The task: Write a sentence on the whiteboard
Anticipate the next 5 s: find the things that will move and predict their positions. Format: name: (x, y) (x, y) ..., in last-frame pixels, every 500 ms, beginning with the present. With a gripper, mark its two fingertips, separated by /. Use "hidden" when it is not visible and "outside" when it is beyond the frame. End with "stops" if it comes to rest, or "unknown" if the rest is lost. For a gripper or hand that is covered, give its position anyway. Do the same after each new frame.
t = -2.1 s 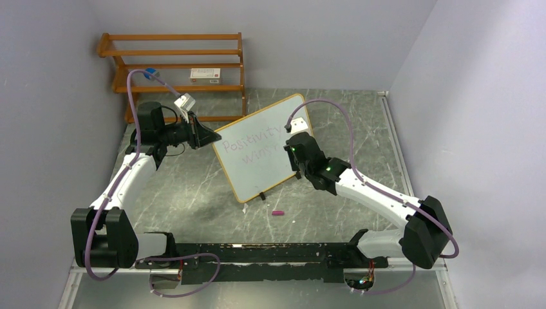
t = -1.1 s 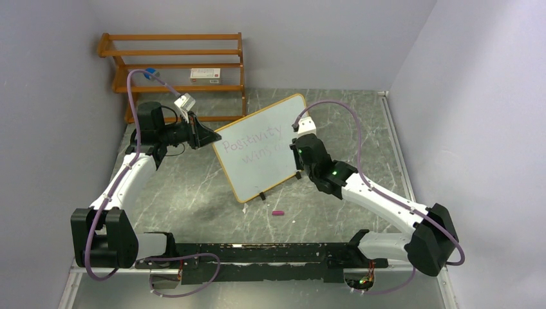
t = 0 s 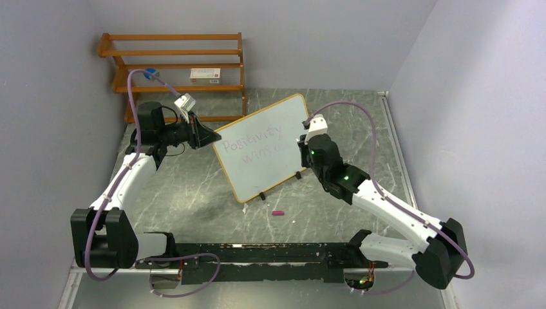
white marker pen: (302, 143) (314, 143) (334, 143) (345, 150) (348, 153) (349, 154) (349, 154) (347, 155) (334, 157) (301, 165) (285, 169)
magenta marker cap: (278, 213) (278, 213) (278, 213) (278, 213) hidden hidden hidden hidden hidden (254, 165) (254, 166)
robot's left gripper: (220, 136)/(221, 137) (212, 128)/(222, 136) (225, 127)/(240, 143) (258, 175)/(268, 197) (274, 201)/(279, 220) (277, 207)/(280, 218) (277, 210)/(278, 217) (274, 211)/(274, 211) (265, 181)/(265, 181) (251, 165)/(251, 166) (251, 164)/(251, 165)
robot's right gripper: (302, 147)/(304, 146) (315, 144)/(317, 144) (335, 143)/(337, 143) (347, 154)/(349, 153) (349, 156)/(351, 156) (349, 157)/(352, 157) (349, 157)/(351, 157) (348, 157)/(351, 157) (335, 159)/(337, 158) (301, 167)/(303, 165) (285, 172)/(286, 170)

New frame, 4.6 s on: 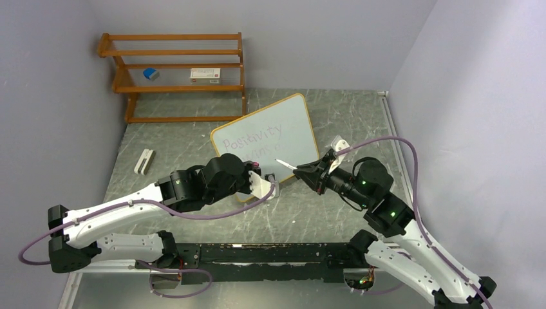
white marker pen: (291, 167) (283, 170) (276, 172) (274, 172) (274, 173) (273, 171) (274, 162) (279, 152) stops
magenta marker cap: (254, 165) (254, 166) (254, 167) (254, 167) (256, 169) (258, 166) (260, 154) (268, 142) (271, 138) stops
robot's left gripper: (251, 164)/(251, 165) (251, 164)/(251, 165) (252, 166)/(252, 167) (252, 166)/(252, 167) (255, 169)/(255, 170) (255, 165)/(253, 171) (251, 136)/(260, 166) (239, 128)/(269, 135) (256, 136)/(274, 130) (264, 133)/(274, 128) (271, 129)/(272, 128)
robot's right gripper: (295, 169)/(296, 167) (282, 173)/(284, 171) (280, 174)/(281, 172) (279, 174)/(280, 172) (276, 174)/(277, 172) (272, 172)/(272, 170) (274, 161)/(275, 159) (281, 151)/(282, 149) stops

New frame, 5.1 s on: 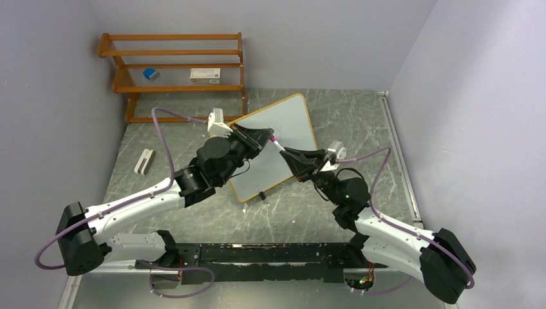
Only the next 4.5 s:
white marker pen: (282, 149) (280, 147) (278, 145) (288, 144) (317, 149) hidden (334, 185) stops
magenta marker cap: (272, 137) (270, 136) (267, 134) (279, 133) (315, 138) hidden hidden (340, 171) stops
robot's left gripper: (271, 131)/(272, 130) (271, 131)/(272, 130) (269, 130)/(269, 129) (264, 146)/(273, 144) (203, 121)/(227, 117) (159, 138)/(190, 133) (146, 151)/(176, 146) (135, 158)/(164, 152) (121, 163)/(151, 156) (122, 161)/(153, 155)
robot's right gripper: (282, 149)/(283, 148) (280, 147)/(282, 146) (278, 144)/(279, 143) (285, 140)/(287, 139) (317, 150)/(319, 150) (340, 166)/(342, 167) (334, 175)/(341, 179) (340, 155)/(361, 168) (367, 149)/(395, 159) (366, 149)/(395, 156)

